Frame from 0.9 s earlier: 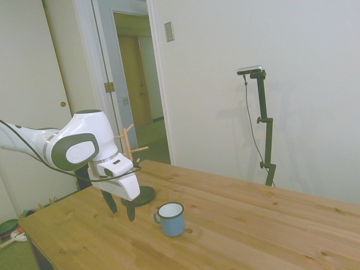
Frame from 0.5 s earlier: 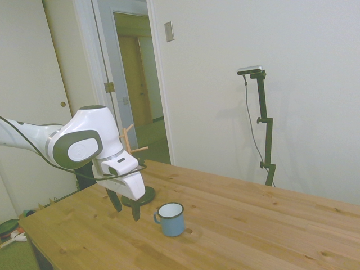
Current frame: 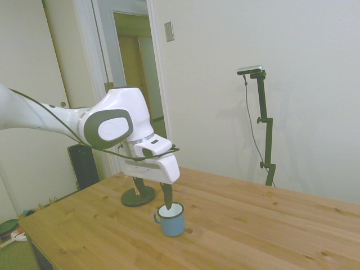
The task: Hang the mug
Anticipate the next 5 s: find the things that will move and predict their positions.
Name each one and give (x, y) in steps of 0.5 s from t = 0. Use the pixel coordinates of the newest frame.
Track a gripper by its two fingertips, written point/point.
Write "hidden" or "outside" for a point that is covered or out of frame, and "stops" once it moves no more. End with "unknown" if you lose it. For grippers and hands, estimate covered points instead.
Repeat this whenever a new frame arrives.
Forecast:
blue enamel mug: (170, 219) (170, 219) (170, 219) (170, 219) (170, 219) (170, 219) (170, 219) (170, 218) (169, 215) (148, 196) (118, 158)
gripper: (166, 208)/(147, 202) (188, 205)/(167, 201) (194, 206)/(173, 203) (191, 210)/(172, 207) (193, 216)/(173, 212) (194, 218)/(175, 214) (191, 219)/(175, 216) (184, 220)/(176, 219) (181, 220)/(179, 220) (158, 195)/(158, 195) (132, 155)/(132, 155)

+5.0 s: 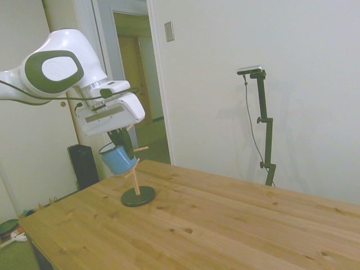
blue enamel mug: (118, 158) (119, 149) (120, 139) (121, 132) (121, 135) (122, 137) (124, 138) (123, 138) (122, 138) (124, 137) (126, 136)
gripper: (132, 155)/(132, 155) (135, 137)/(135, 137) (135, 129)/(135, 129) (133, 129)/(133, 129) (133, 132)/(133, 132) (133, 135)/(133, 135) (136, 135)/(136, 135) (135, 135)/(135, 135) (133, 136)/(133, 136) (135, 136)/(135, 136) (137, 134)/(137, 134)

